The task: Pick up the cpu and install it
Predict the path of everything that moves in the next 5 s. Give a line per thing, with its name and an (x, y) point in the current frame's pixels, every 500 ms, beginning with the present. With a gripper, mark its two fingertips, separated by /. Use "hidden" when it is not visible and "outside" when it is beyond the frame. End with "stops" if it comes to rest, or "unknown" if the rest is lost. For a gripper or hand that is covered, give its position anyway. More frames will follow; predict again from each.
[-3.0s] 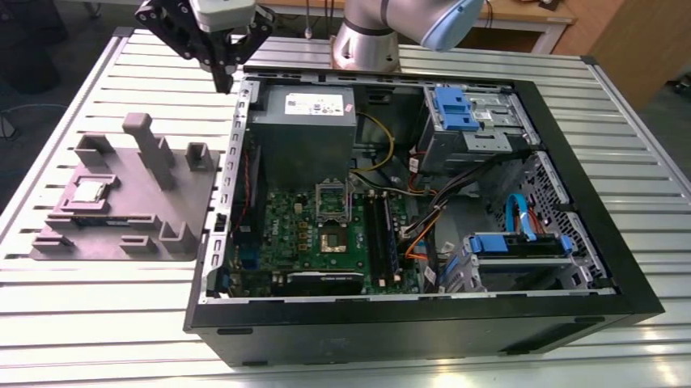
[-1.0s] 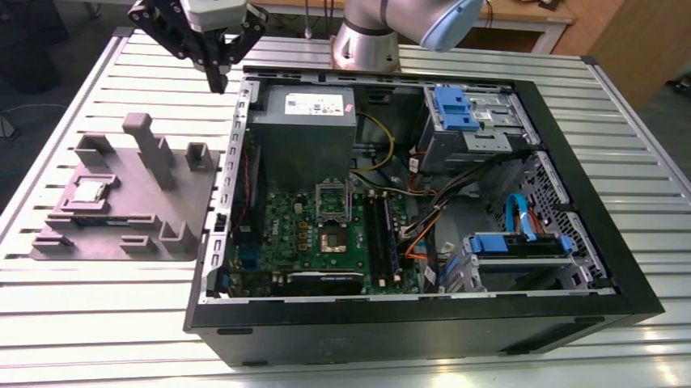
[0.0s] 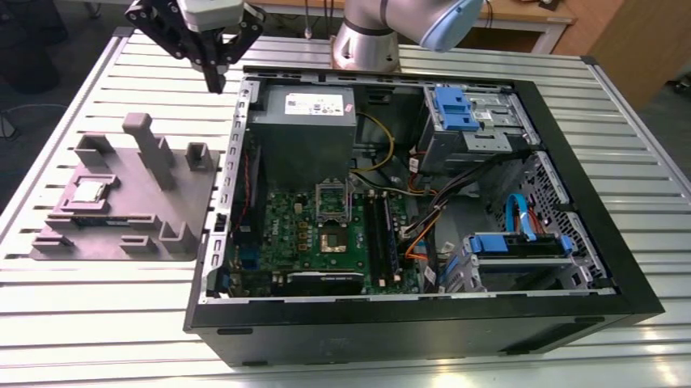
gripper: (220, 96)/(220, 96) (219, 96)/(219, 96) (218, 96)/(218, 96) (217, 96)/(217, 96) (217, 95)/(216, 95) (213, 95)/(213, 95) (212, 95)/(212, 95) (208, 95)/(208, 95) stops

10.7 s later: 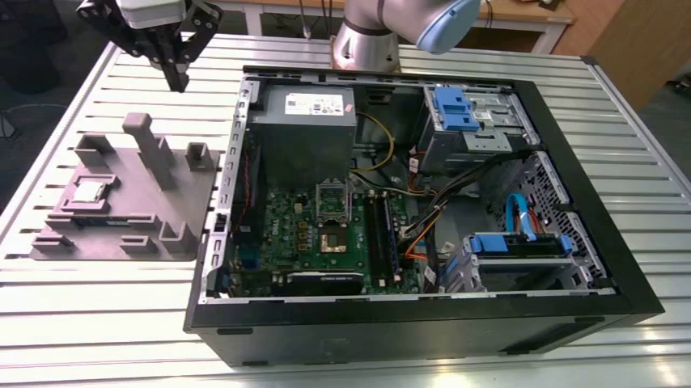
gripper: (183, 95)/(183, 95) (182, 95)/(181, 95) (181, 95)/(181, 95) (179, 96)/(178, 96) (177, 96)/(177, 96) (174, 96)/(173, 96) (172, 96)/(172, 96) stops

